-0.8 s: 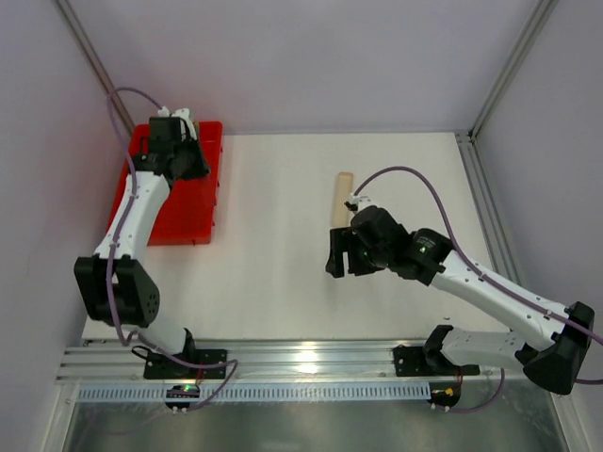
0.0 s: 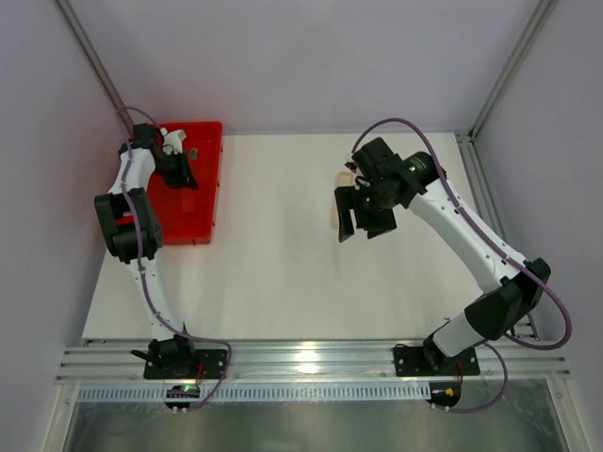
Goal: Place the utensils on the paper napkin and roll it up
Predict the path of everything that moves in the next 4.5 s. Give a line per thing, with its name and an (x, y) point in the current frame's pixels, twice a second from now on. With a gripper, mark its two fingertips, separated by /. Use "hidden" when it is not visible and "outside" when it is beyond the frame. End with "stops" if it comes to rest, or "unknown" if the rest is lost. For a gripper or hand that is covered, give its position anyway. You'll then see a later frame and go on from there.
red rolled napkin with utensils: (190, 186) (195, 189) (201, 190) stops
robot's left gripper: (197, 188)/(198, 188) (205, 194)/(206, 194) (217, 195)/(218, 194) (214, 195)/(218, 192) (212, 194)/(218, 191) (203, 192)/(217, 186) (199, 193)/(215, 186) (190, 183)/(211, 173) (208, 160)/(233, 147) (253, 198)/(280, 187)
robot's right gripper: (341, 240)/(368, 237) (338, 239)/(363, 238) (338, 239)/(363, 237) (338, 238)/(364, 236) (340, 237)/(365, 235) (341, 236)/(366, 234) (341, 237)/(366, 235) (340, 237)/(367, 235) (340, 237)/(374, 236) (349, 246)/(380, 247)

